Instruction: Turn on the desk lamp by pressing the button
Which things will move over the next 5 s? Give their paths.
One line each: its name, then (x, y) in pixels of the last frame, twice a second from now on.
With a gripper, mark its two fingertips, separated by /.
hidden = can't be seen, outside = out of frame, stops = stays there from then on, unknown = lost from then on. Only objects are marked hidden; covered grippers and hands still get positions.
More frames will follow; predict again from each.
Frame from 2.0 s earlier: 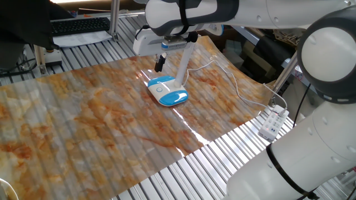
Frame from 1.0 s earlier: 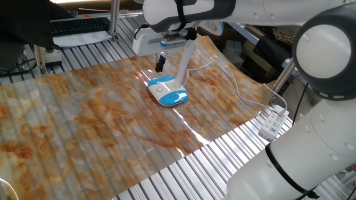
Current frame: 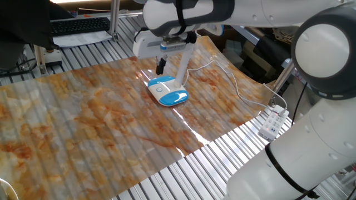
robot gripper: (158, 74)/(161, 73) (159, 80)/(162, 79) (164, 88)/(167, 88) (166, 94)/(169, 94) (167, 97)/(170, 97) (167, 98)/(170, 98) (169, 99)/(172, 99) (174, 98)/(177, 98) (174, 98)/(177, 98) stops

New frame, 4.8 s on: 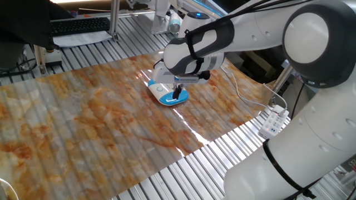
robot gripper: (174, 98)/(177, 98) (169, 102)/(172, 102) (165, 102)/(168, 103) (162, 102)/(164, 103) (159, 101)/(161, 102) (157, 99)/(158, 100) (152, 98)/(154, 99) stops

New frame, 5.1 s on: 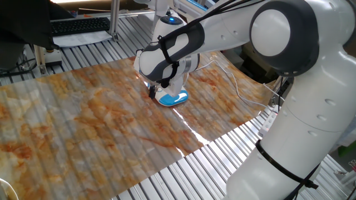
robot gripper: (150, 97)/(152, 98) (150, 97)/(152, 99) (150, 97)/(152, 99) (148, 95)/(155, 100) (144, 92)/(159, 103) stops

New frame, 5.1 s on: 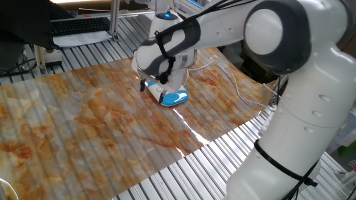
robot gripper: (142, 91)/(160, 103) (142, 89)/(160, 101) (141, 84)/(156, 93) (143, 84)/(156, 92) (145, 84)/(159, 93) (149, 85)/(161, 94) (151, 86)/(162, 94) (154, 85)/(165, 94) (156, 85)/(167, 94) (158, 86)/(169, 96) (159, 88)/(170, 98)

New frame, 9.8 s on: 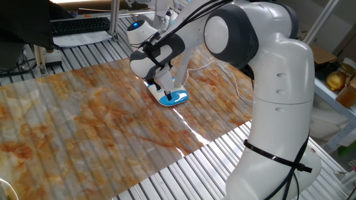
robot gripper: (159, 90)/(170, 100) (159, 90)/(170, 100) (159, 89)/(170, 99) (159, 88)/(170, 98) (157, 89)/(170, 98) (156, 89)/(169, 98) (152, 88)/(169, 96) (152, 88)/(169, 95) (150, 87)/(168, 94) stops

